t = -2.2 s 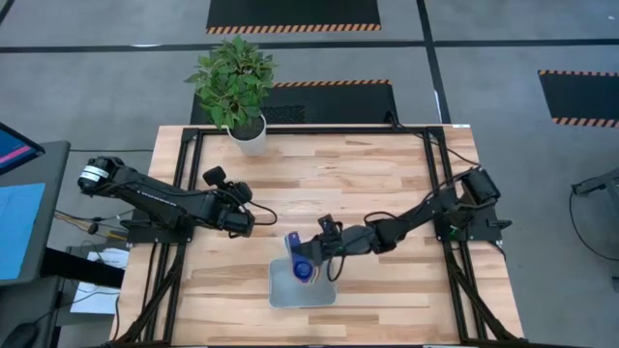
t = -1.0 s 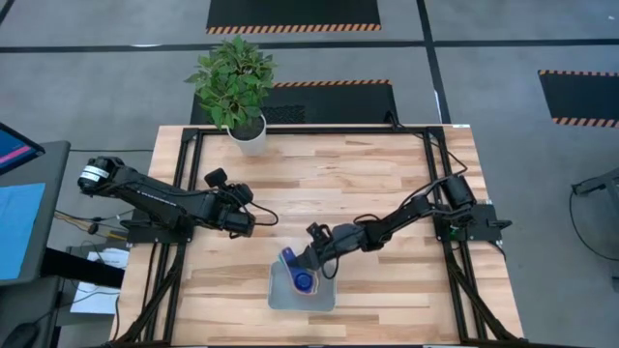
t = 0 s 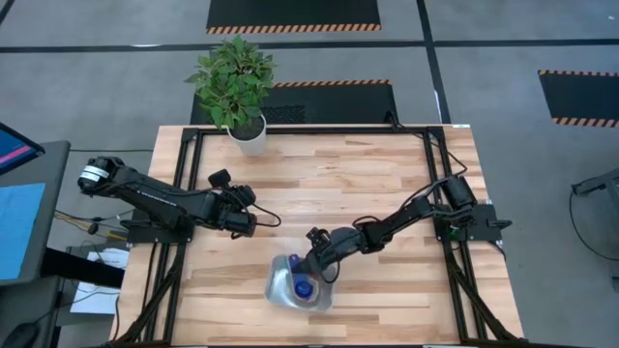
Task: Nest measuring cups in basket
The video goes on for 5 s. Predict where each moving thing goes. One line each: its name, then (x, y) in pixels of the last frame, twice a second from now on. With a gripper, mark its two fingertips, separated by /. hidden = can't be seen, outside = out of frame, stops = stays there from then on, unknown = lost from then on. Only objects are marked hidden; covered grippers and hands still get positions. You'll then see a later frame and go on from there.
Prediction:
dark blue measuring cup: (301, 282) (300, 285) (293, 286) (282, 282) stops
orange measuring cup: (303, 283) (301, 286) (298, 288) (299, 295) stops
robot's left gripper: (245, 189)/(245, 189) (245, 191)/(245, 191) (246, 191)/(246, 191) (245, 193)/(245, 193) (245, 193)/(245, 193) (249, 196)/(249, 196) (261, 202)/(261, 202) (261, 200)/(261, 200) (274, 210)/(274, 210) (290, 243)/(290, 243) (289, 266)/(289, 266)
robot's right gripper: (291, 272)/(293, 270) (292, 275)/(293, 274) (292, 277)/(294, 274) (290, 274)/(291, 271) (291, 275)/(289, 271) (307, 292)/(299, 287) (341, 303)/(334, 302) (359, 252)/(352, 251) (353, 245)/(348, 240) (324, 257)/(322, 250) (318, 265)/(317, 259)

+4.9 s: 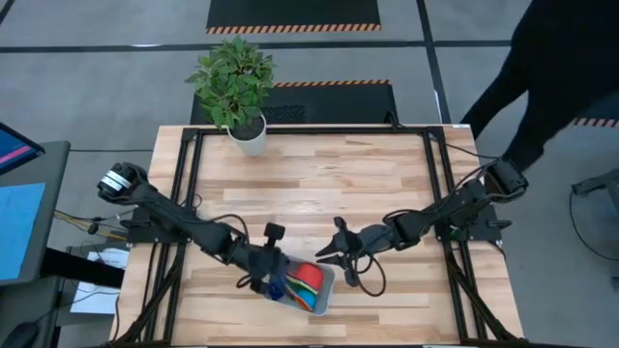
orange measuring cup: (299, 298) (299, 298) (299, 298) (299, 298) (299, 298) (299, 296) (300, 292) (301, 286) (300, 281) (302, 289) (300, 287)
robot's left gripper: (290, 262)/(290, 262) (286, 279)/(286, 279) (291, 297)/(291, 297) (295, 305)/(295, 305) (310, 308)/(310, 308) (310, 289)/(310, 289) (309, 281)/(309, 281) (314, 280)/(314, 280) (313, 288)/(313, 288) (309, 300)/(309, 300) (289, 292)/(289, 292)
robot's right gripper: (317, 263)/(316, 257) (317, 266)/(316, 261) (311, 272)/(310, 268) (309, 275)/(308, 270) (311, 272)/(310, 268) (314, 273)/(314, 269) (317, 279)/(316, 275) (318, 289)/(317, 285) (318, 285)/(317, 281) (319, 284)/(318, 280) (314, 279)/(313, 274)

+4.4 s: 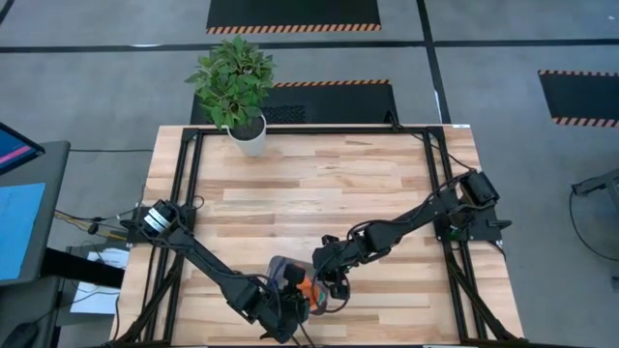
robot's left gripper: (309, 299)/(309, 299) (295, 290)/(295, 290) (248, 271)/(248, 271) (240, 273)/(240, 273) (232, 232)/(232, 232) (240, 216)/(240, 216) (240, 211)/(240, 211) (242, 215)/(242, 215) (243, 216)/(243, 216) (243, 217)/(243, 217) (249, 239)/(249, 239)
robot's right gripper: (318, 283)/(318, 279) (312, 281)/(311, 277) (309, 279)/(309, 274) (304, 273)/(303, 269) (322, 235)/(322, 231) (317, 249)/(317, 244) (305, 276)/(304, 272) (303, 277)/(303, 273) (297, 273)/(297, 269) (288, 269)/(288, 265) (280, 275)/(281, 270)

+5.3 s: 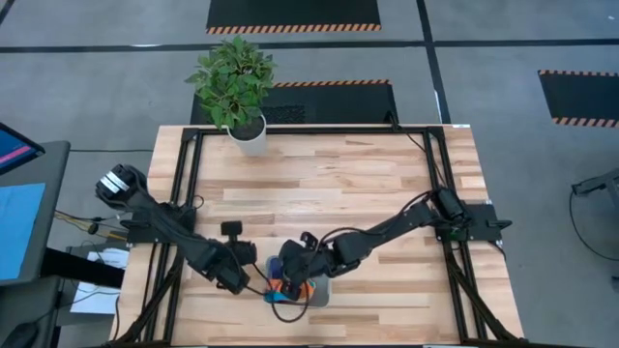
robot's left gripper: (247, 250)/(247, 250) (209, 224)/(209, 224) (213, 226)/(213, 226) (232, 248)/(232, 248) (246, 266)/(246, 266) (252, 276)/(252, 276) (259, 281)/(259, 281) (267, 280)/(267, 280) stops

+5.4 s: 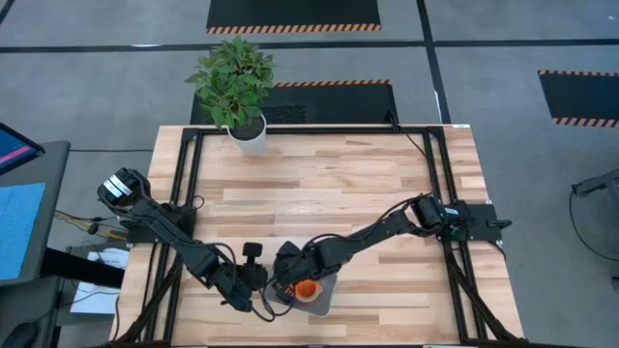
robot's left gripper: (269, 279)/(269, 279) (268, 278)/(268, 278) (270, 279)/(270, 279) (265, 272)/(265, 272) (256, 256)/(256, 256) (266, 237)/(266, 237) (291, 240)/(291, 240) (295, 261)/(295, 261) (296, 266)/(296, 266) (280, 277)/(280, 277) (277, 291)/(277, 291)
robot's right gripper: (285, 276)/(286, 275) (285, 272)/(289, 267) (278, 271)/(285, 264) (277, 278)/(281, 273) (337, 264)/(339, 259) (371, 246)/(374, 241) (395, 237)/(397, 234) (382, 254)/(384, 251) stops

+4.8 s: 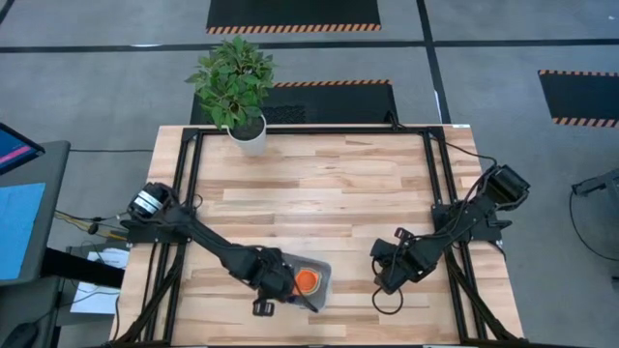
robot's left gripper: (276, 288)/(276, 288) (281, 276)/(281, 276) (278, 265)/(275, 270) (282, 270)/(276, 278) (282, 273)/(275, 280) (283, 274)/(275, 280) (283, 276)/(275, 281) (285, 275)/(278, 280) (285, 275)/(279, 280) (288, 270)/(282, 277) (287, 271)/(278, 281)

